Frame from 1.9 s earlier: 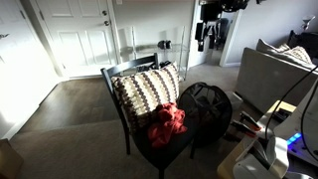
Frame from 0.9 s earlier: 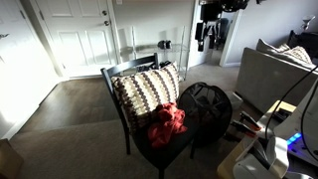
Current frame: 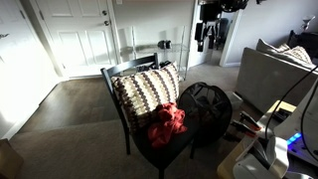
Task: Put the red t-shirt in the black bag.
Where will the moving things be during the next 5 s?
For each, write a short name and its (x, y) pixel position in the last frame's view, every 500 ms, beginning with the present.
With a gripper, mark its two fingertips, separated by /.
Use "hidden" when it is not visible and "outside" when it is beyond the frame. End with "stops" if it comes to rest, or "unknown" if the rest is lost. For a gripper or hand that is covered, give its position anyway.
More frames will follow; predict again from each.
gripper: (211, 49)/(201, 52) (195, 55)/(188, 63) (178, 70)/(170, 80) (180, 76)/(172, 84) (181, 76)/(172, 84) (180, 81)/(172, 89) (179, 91)/(171, 99) (177, 98)/(170, 106) (173, 105)/(166, 113) (168, 110)/(162, 117) (165, 111)/(162, 114)

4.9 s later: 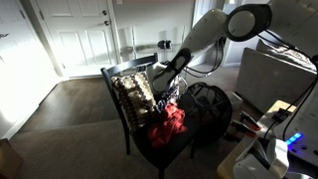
red t-shirt: (167, 125) (168, 123) (168, 121) (171, 116) (175, 110) (178, 108) (179, 107) (179, 107) (180, 103) (193, 90) (211, 76)
gripper: (165, 111)/(162, 115) (166, 109)/(166, 109) (170, 98)/(170, 98) (179, 83)/(179, 83) (188, 74)/(188, 74) (196, 72)/(195, 72) (197, 72)/(196, 72) (196, 72)/(196, 72) (196, 68)/(196, 68) (211, 49)/(211, 49) (229, 33)/(228, 33)

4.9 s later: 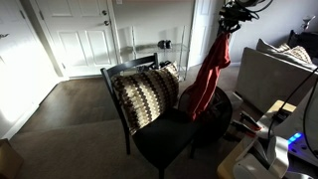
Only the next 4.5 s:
red t-shirt: (209, 77) (216, 72) (219, 66) (217, 61) (221, 58) (219, 62) (210, 71) (214, 70) (221, 67) (210, 98)
gripper: (225, 37)/(224, 37) (238, 22)/(238, 21) (234, 18)/(233, 18) (232, 8)/(232, 7) (237, 4)/(237, 3) (228, 12)/(227, 11) (224, 22)/(224, 22) (230, 22)/(230, 21) (236, 19)/(236, 19) (237, 22)/(236, 17)

